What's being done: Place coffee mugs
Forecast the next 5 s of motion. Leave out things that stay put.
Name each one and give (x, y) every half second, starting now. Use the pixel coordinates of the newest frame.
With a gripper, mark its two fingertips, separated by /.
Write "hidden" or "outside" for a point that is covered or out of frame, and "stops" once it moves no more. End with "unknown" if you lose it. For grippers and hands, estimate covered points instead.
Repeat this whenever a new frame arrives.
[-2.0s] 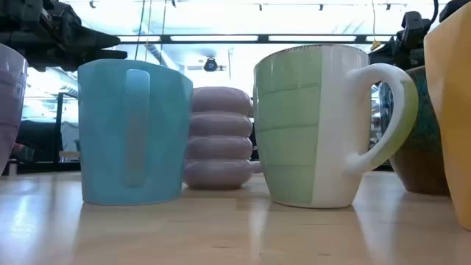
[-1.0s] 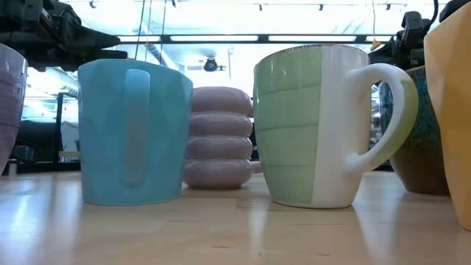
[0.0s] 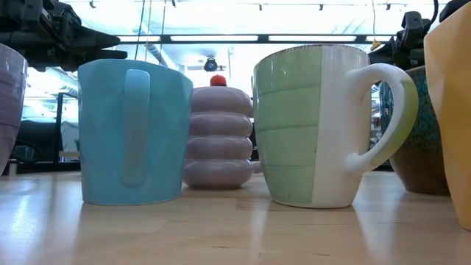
robot's left gripper: (128, 55)/(121, 43) (127, 55)/(121, 42) (126, 48)/(119, 31) (122, 35)/(112, 17) (111, 14)/outside (124, 27)/(114, 8) (124, 29)/(115, 9) (124, 42)/(117, 22) (121, 70)/(116, 53) (116, 40)/(106, 24) (116, 34)/(105, 16)
robot's right gripper: (349, 64)/(349, 72) (349, 64)/(349, 72) (350, 63)/(349, 71) (354, 37)/(352, 46) (331, 26)/(330, 34) (308, 54)/(307, 60) (272, 55)/(270, 63) (240, 63)/(236, 70) (216, 64)/(209, 73) (217, 59)/(216, 72) (200, 50)/(207, 65)

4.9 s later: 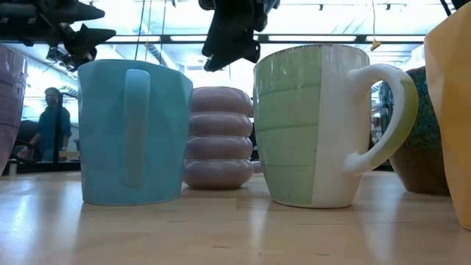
robot's left gripper: (116, 34)/(105, 16) (116, 34)/(105, 16) (111, 45)/(99, 27) (111, 43)/(99, 26) (111, 43)/(99, 25) (111, 42)/(99, 25) (114, 24)/(101, 5) (119, 31)/(111, 13) (121, 34)/(113, 17) (121, 36)/(113, 19) (121, 37)/(114, 21)
robot's right gripper: (205, 54)/(210, 68) (193, 34)/(207, 53) (252, 68)/(264, 79) (262, 101)/(266, 104) (270, 126)/(271, 124) (249, 128)/(251, 126) (231, 86)/(232, 86) (217, 44)/(214, 50) (210, 26)/(208, 44) (207, 73)/(208, 85) (226, 119)/(225, 122)

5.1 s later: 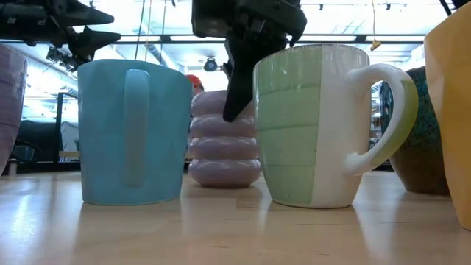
pink ribbed mug: (224, 139) (227, 140) (220, 133) (204, 108) (198, 103) (200, 88) (204, 87) (207, 81) (207, 73) (213, 103) (213, 111)
robot's left gripper: (122, 37)/(115, 21) (123, 40)/(117, 24) (124, 42)/(119, 27) (124, 43)/(120, 27) (125, 48)/(123, 34) (133, 51)/(132, 37) (155, 53)/(156, 43) (161, 55)/(162, 46) (160, 56)/(162, 47) (160, 57)/(162, 47) (161, 54)/(163, 43)
robot's right gripper: (226, 120)/(225, 122) (224, 122)/(222, 124) (223, 121)/(220, 121) (209, 87)/(205, 88) (204, 92)/(201, 91) (203, 68)/(201, 68) (211, 75)/(209, 75) (210, 72)/(208, 71) (211, 60)/(210, 60) (216, 91)/(215, 91) (218, 103)/(216, 103)

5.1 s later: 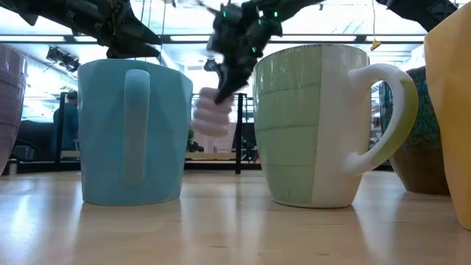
pink ribbed mug: (213, 112) (199, 66) (205, 35) (199, 74) (205, 104) (209, 122) (210, 127) stops
robot's right gripper: (212, 94)/(211, 94) (200, 48)/(199, 48) (206, 21)/(206, 21) (197, 61)/(197, 62) (201, 98)/(201, 99) (208, 110)/(208, 111) (210, 115)/(209, 115) (210, 115)/(208, 116) (210, 111)/(208, 110) (201, 106)/(202, 106) (207, 110)/(207, 108)

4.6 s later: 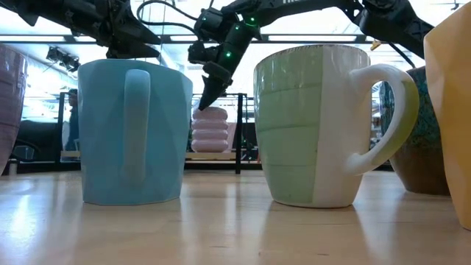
robot's left gripper: (160, 55)/(162, 43) (160, 55)/(162, 43) (160, 55)/(162, 43) (160, 55)/(161, 44) (162, 51)/(162, 43) (162, 52)/(162, 43) (162, 52)/(162, 43) (155, 67)/(157, 60) (155, 67)/(157, 60) (155, 67)/(157, 60) (152, 62)/(154, 54)
robot's right gripper: (201, 107)/(203, 106) (208, 110)/(208, 108) (208, 109)/(208, 107) (212, 89)/(212, 86) (207, 98)/(206, 96) (215, 123)/(214, 119) (215, 123)/(214, 119) (212, 120)/(212, 114) (214, 120)/(213, 115) (212, 119)/(211, 115) (214, 82)/(215, 78)

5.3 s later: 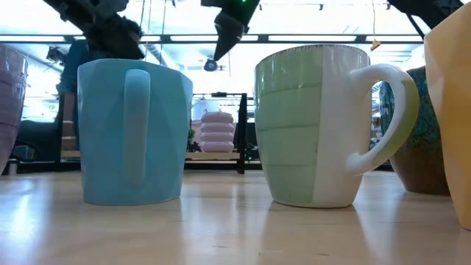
robot's left gripper: (139, 63)/(144, 59) (107, 86)/(113, 85) (97, 90)/(104, 90) (72, 83)/(78, 83) (105, 62)/(108, 56) (94, 55)/(97, 50) (71, 74)/(76, 73) (51, 83)/(53, 86) (54, 82)/(57, 85) (56, 80)/(58, 84) (67, 78)/(67, 82)
robot's right gripper: (218, 59)/(220, 57) (228, 45)/(231, 44) (237, 32)/(240, 31) (248, 23)/(252, 21) (227, 35)/(230, 35) (214, 29)/(217, 32) (204, 60)/(207, 61) (210, 56)/(213, 58) (221, 67)/(223, 67) (208, 61)/(209, 64) (238, 70)/(238, 76)

